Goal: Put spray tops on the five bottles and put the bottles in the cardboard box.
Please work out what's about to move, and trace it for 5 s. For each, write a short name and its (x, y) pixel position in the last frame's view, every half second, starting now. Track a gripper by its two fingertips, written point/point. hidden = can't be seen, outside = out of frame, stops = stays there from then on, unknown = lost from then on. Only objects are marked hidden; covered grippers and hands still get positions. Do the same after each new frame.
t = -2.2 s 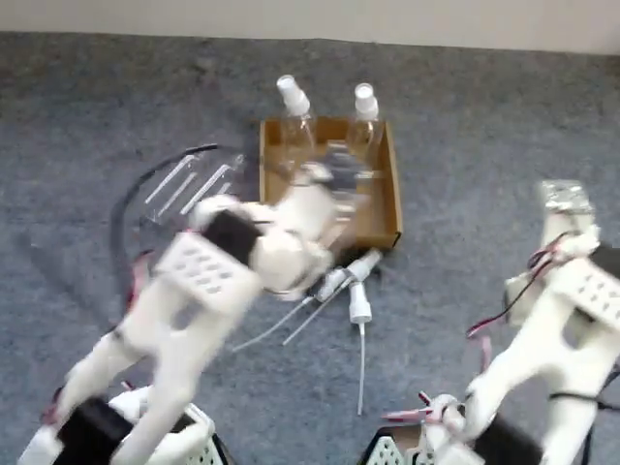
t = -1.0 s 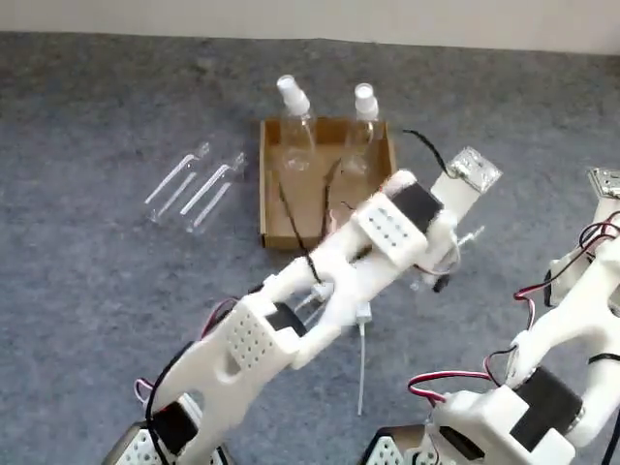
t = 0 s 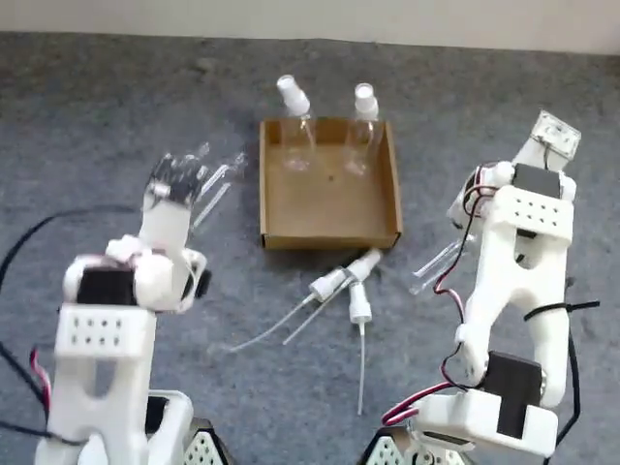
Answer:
clear plastic bottle: (447, 261) (455, 279) hidden (494, 272) (492, 284) (492, 284) (492, 284) (492, 284) (492, 284) (498, 284) (514, 284)
white spray top with tube: (301, 304) (301, 304) (301, 304) (301, 304) (301, 304) (265, 309) (230, 315) (208, 318) (208, 319) (203, 318) (198, 321)
white spray top with tube: (340, 289) (340, 289) (340, 289) (340, 289) (340, 289) (335, 289) (330, 290) stops
left gripper: (171, 279)/(201, 291) (172, 291)/(202, 306) (188, 295)/(215, 311) (263, 286)/(289, 303) (319, 276)/(336, 294) (281, 280)/(297, 296) (243, 284)/(259, 297) (221, 286)/(236, 296) (221, 284)/(236, 293) (212, 279)/(228, 287) (205, 282)/(221, 289)
right gripper: (457, 227)/(486, 246) (428, 260)/(467, 285) (452, 271)/(482, 276) (481, 302)/(508, 286) (480, 316)/(506, 293) (480, 316)/(506, 293) (480, 316)/(506, 293) (480, 316)/(506, 293) (480, 316)/(506, 293) (483, 316)/(511, 293) (489, 308)/(524, 295)

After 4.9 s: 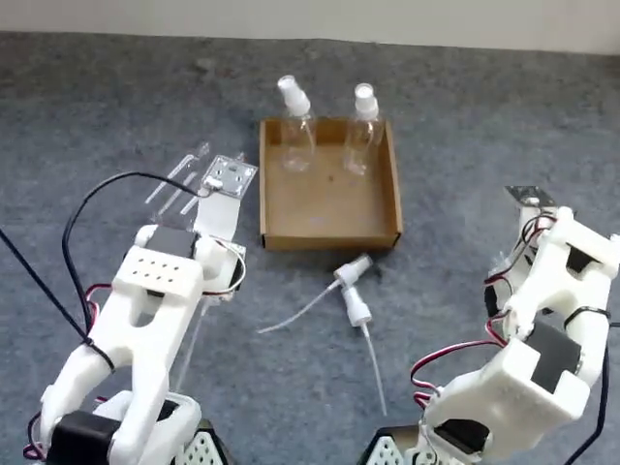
white spray top with tube: (199, 321) (197, 325) (197, 325) (197, 325) (197, 325) (197, 325) (197, 325) (221, 307) stops
left gripper: (205, 281)/(221, 289) (204, 285)/(220, 293) (204, 285)/(220, 293) (204, 285)/(220, 293) (204, 286)/(220, 293) (204, 286)/(220, 294) (204, 287)/(220, 294) (203, 286)/(223, 296) (207, 284)/(230, 296) (228, 283)/(246, 295) (238, 281)/(253, 293)
right gripper: (492, 312)/(527, 297) (477, 293)/(511, 283) (475, 295)/(508, 282) (485, 304)/(516, 288) (492, 291)/(523, 283) (498, 274)/(530, 276) (494, 264)/(525, 265) (489, 285)/(517, 275) stops

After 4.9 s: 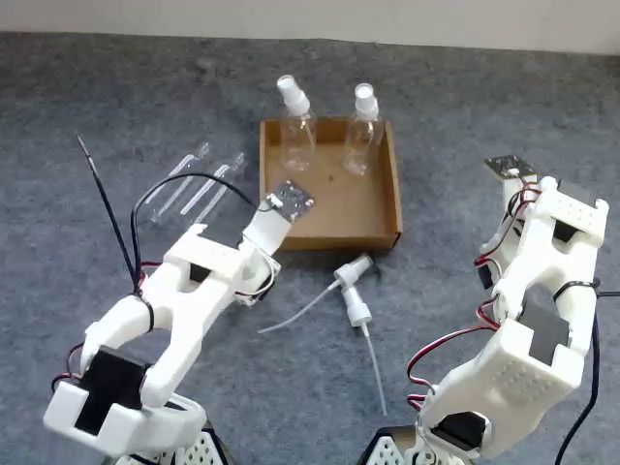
white spray top with tube: (228, 306) (203, 319) (203, 321) (198, 313) (193, 305) (185, 286) (176, 259) (167, 232) (131, 198) (132, 200) (171, 228)
left gripper: (244, 282)/(260, 294) (211, 278)/(229, 287) (210, 280)/(228, 289) (203, 267)/(220, 275) (196, 255)/(213, 262) (176, 239)/(196, 242) (149, 220)/(172, 218) (121, 202)/(148, 195) (65, 181)/(95, 168) (71, 180)/(101, 167) (132, 191)/(159, 185)
right gripper: (486, 286)/(514, 276) (491, 289)/(519, 279) (489, 288)/(517, 278) (469, 271)/(498, 262) (448, 255)/(479, 246) (402, 259)/(433, 248) (339, 277)/(370, 263) (275, 295)/(307, 278) (253, 306)/(285, 287) stops

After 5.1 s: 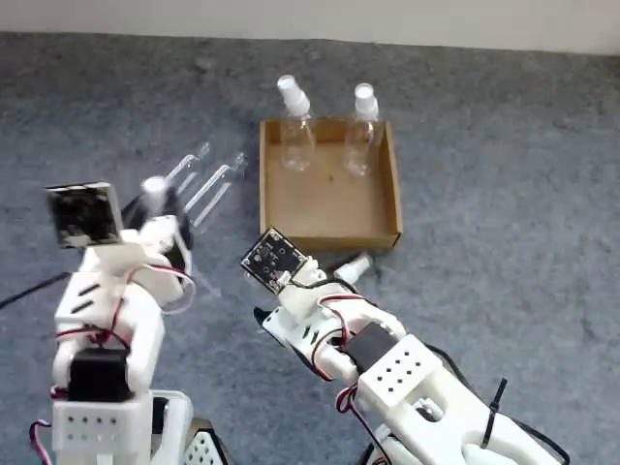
clear plastic bottle: (278, 304) (279, 305) (280, 306) (276, 288) (278, 261) (285, 223) (303, 189) (254, 189) (289, 215) (325, 176) (362, 170)
white spray top with tube: (179, 233) (191, 226) (214, 229) (242, 243) (247, 226) (274, 180) (298, 145) (241, 149) (291, 169) (329, 136) (367, 134)
left gripper: (144, 194)/(170, 188) (146, 188)/(174, 181) (167, 193)/(197, 187) (204, 208)/(234, 204) (205, 205)/(236, 204) (227, 218)/(244, 220) (236, 219)/(269, 232) (234, 219)/(289, 256) (238, 216)/(298, 252) (232, 215)/(291, 241) (220, 214)/(279, 233)
right gripper: (255, 308)/(287, 289) (256, 310)/(288, 291) (257, 312)/(289, 292) (245, 292)/(281, 272) (239, 266)/(279, 244) (254, 218)/(302, 194) (275, 181)/(324, 163) (232, 195)/(272, 177) (264, 203)/(315, 184) (303, 161)/(347, 151) (340, 152)/(382, 147)

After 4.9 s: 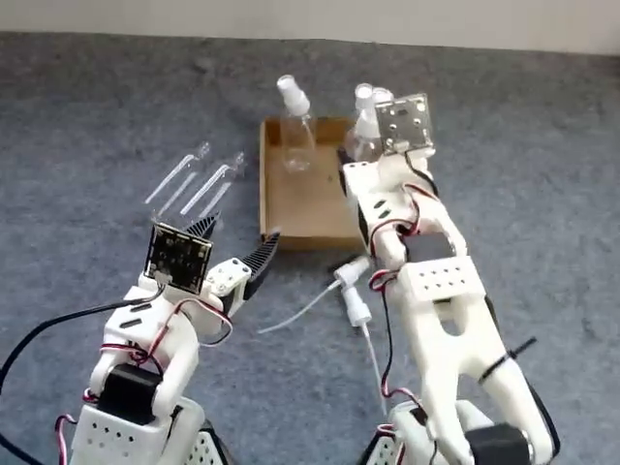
clear plastic bottle: (361, 168) (362, 179) (362, 184) (362, 181) (362, 181) (364, 181) hidden hidden hidden hidden (372, 184)
white spray top with tube: (367, 131) (366, 146) (365, 151) (365, 148) (365, 148) (368, 148) hidden hidden hidden hidden hidden
left gripper: (220, 213)/(279, 232) (221, 215)/(279, 234) (221, 215)/(279, 235) (221, 215)/(279, 235) (221, 215)/(279, 235) (221, 215)/(279, 235) (221, 215)/(279, 235) (221, 215)/(279, 235) (221, 215)/(279, 235) (211, 215)/(272, 231) (195, 215)/(261, 223)
right gripper: (340, 149)/(382, 144) (342, 162)/(383, 158) (341, 169)/(382, 164) (341, 163)/(382, 160) (341, 163)/(382, 160) (344, 163)/(386, 161) (348, 170)/(399, 166) (350, 176)/(412, 170) (350, 168)/(419, 160) (354, 156)/(425, 147) (359, 149)/(432, 139)

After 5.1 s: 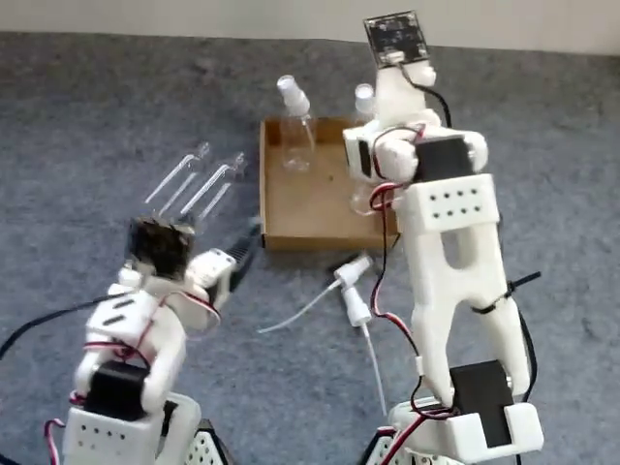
white spray top with tube: (366, 336) (366, 336) (366, 336) (366, 336) (366, 336) (366, 336) (360, 343) (317, 332) (256, 309) (244, 317) (241, 319)
clear plastic bottle: (212, 195) (212, 195) (212, 195) (221, 197) (217, 216) (205, 246) (182, 240) (158, 215) (148, 203) (148, 203) (234, 237)
clear plastic bottle: (176, 184) (176, 184) (176, 184) hidden hidden (190, 194) stops
left gripper: (192, 215)/(259, 222) (185, 197)/(238, 211) (177, 178)/(217, 201) (194, 199)/(230, 224) (195, 226)/(227, 250) (186, 256)/(212, 278) (164, 253)/(188, 273) (139, 230)/(165, 250) (131, 217)/(158, 238) (131, 218)/(158, 238) (213, 249)/(237, 270)
right gripper: (360, 147)/(433, 138) (385, 215)/(454, 208) (409, 283)/(475, 279) (409, 283)/(475, 279) (385, 292)/(445, 285) (346, 306)/(396, 294) (333, 317)/(365, 307) (301, 305)/(319, 298) (244, 283)/(266, 272) (230, 293)/(262, 277) (338, 294)/(373, 285)

